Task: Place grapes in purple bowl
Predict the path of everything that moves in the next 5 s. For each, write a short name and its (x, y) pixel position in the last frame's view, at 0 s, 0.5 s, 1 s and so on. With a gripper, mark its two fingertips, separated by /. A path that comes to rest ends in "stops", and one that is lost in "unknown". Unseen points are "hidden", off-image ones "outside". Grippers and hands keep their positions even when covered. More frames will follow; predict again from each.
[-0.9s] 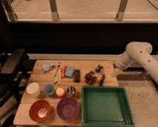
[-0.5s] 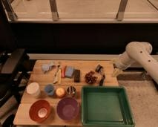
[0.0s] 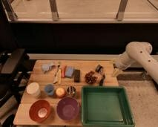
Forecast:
robot's right gripper: (113, 77)/(111, 63) (113, 77)/(111, 63) (113, 77)/(111, 63) (113, 77)/(111, 63) (107, 77)/(103, 64) (98, 80)/(94, 68) (94, 82)/(89, 71) (92, 83)/(88, 72) (92, 81)/(90, 75) (94, 77)/(93, 76) (95, 76)/(95, 75)

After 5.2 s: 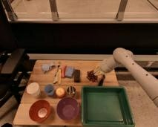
bunch of red grapes: (92, 76) (93, 73) (93, 79) (91, 88) (91, 89) (81, 88) (74, 94) (67, 99) (65, 103) (65, 106) (66, 109)
robot's right gripper: (96, 74)/(95, 73) (97, 70)/(97, 69) (97, 76)/(97, 74) (96, 85)/(96, 84) (96, 84)/(95, 83) (86, 84)/(86, 82) (77, 88)/(76, 87) (71, 94)/(70, 93) (69, 102)/(64, 95) (73, 107)/(62, 90) (74, 107)/(62, 89)

